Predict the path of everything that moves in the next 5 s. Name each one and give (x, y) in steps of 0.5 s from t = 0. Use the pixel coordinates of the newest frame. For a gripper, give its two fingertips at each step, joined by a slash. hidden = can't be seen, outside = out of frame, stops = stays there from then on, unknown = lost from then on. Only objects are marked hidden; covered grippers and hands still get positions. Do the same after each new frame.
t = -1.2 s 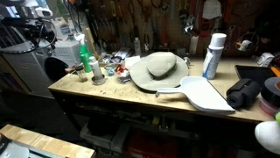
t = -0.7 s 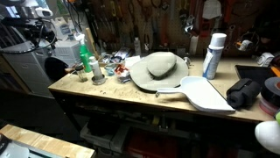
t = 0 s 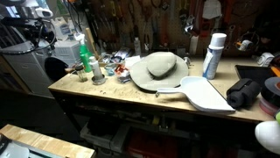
gripper: (54, 49)/(39, 48) (49, 52)/(34, 49) (49, 52)/(34, 49) (49, 52)/(34, 49) (49, 52)/(34, 49) (53, 50)/(40, 47) (60, 39)/(48, 37) (79, 42)/(68, 43) (81, 41)/(70, 42) (88, 42)/(78, 43) (93, 42)/(88, 43)

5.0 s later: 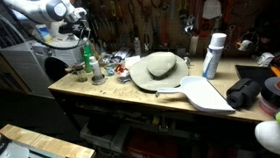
green spray bottle: (87, 55) (86, 53) (85, 52) (94, 43) (103, 34) (113, 38) (118, 44) (120, 49) (123, 52) (124, 54) (126, 53)
gripper: (93, 42)/(88, 43) (87, 44)/(86, 44) (85, 41)/(85, 41) (89, 33)/(89, 33) (99, 18)/(99, 18) (110, 22)/(110, 22) (114, 27)/(114, 27) (117, 38)/(117, 38) (122, 38)/(122, 38) (125, 39)/(122, 39) (130, 31)/(124, 33)

